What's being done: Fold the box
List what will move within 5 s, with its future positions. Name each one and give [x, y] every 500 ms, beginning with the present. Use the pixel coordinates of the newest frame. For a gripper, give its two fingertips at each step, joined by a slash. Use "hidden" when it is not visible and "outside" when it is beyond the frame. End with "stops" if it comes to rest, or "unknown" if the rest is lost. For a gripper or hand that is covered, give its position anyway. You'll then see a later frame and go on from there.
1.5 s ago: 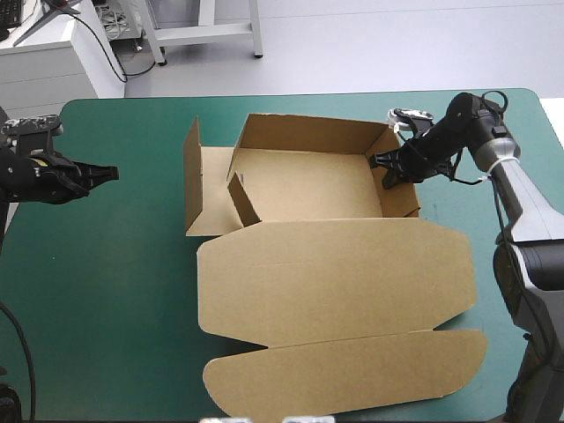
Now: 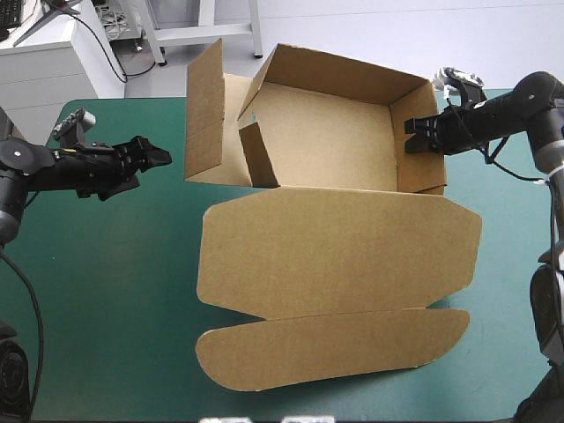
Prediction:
brown cardboard box: [329, 220] [321, 235] [313, 249] [298, 262] [282, 275] [266, 288] [254, 292] [269, 290] [293, 287] [278, 297] [276, 296]
left gripper: [171, 159]/[139, 183] [191, 159]/[163, 182] [211, 160]/[186, 181] [208, 175]/[186, 191] [201, 193]/[181, 204] [192, 211]/[175, 217] [169, 225]/[156, 226] [183, 225]/[172, 225] [213, 220]/[202, 220] [216, 215]/[207, 213] [221, 213]/[210, 211]
right gripper: [406, 148]/[414, 150] [389, 155]/[397, 157] [372, 162]/[380, 164] [353, 172]/[361, 174] [333, 184]/[341, 185] [314, 195]/[322, 196] [307, 199]/[315, 200] [326, 200]/[334, 200] [354, 200]/[362, 200] [355, 220]/[363, 220] [356, 227]/[366, 226]

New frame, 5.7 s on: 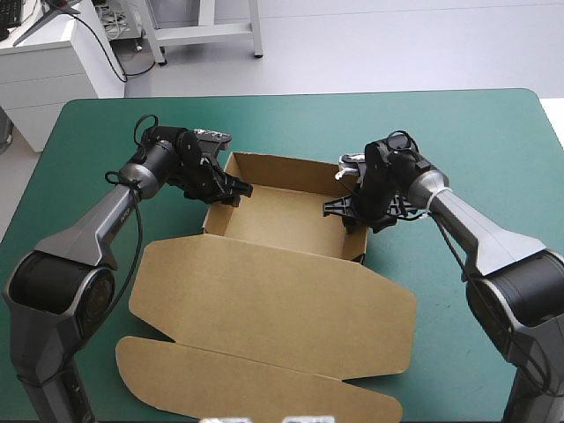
brown cardboard box: [275, 296] [278, 296] [284, 294] [284, 294] [284, 294] [284, 294] [287, 296] [356, 274] [428, 262] [468, 267] [483, 270]
left gripper: [238, 205]/[217, 202] [254, 203]/[220, 202] [240, 186]/[211, 182] [225, 153]/[196, 153] [204, 147]/[181, 158] [176, 201]/[169, 234] [148, 291]/[147, 349] [137, 356]/[133, 417] [136, 363]/[141, 419] [139, 362]/[147, 412] [140, 361]/[150, 409]
right gripper: [349, 232]/[375, 232] [351, 234]/[377, 233] [362, 200]/[388, 198] [362, 192]/[389, 192] [360, 193]/[388, 193] [358, 208]/[385, 207] [359, 218]/[376, 216] [431, 201]/[439, 199] outside outside outside

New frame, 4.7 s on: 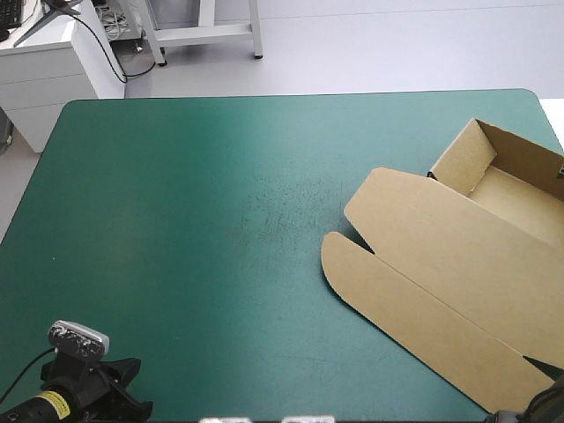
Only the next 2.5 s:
right gripper: outside outside [558, 215]/[562, 218] [476, 307]/[529, 309] [464, 345]/[530, 345] [463, 352]/[535, 352]

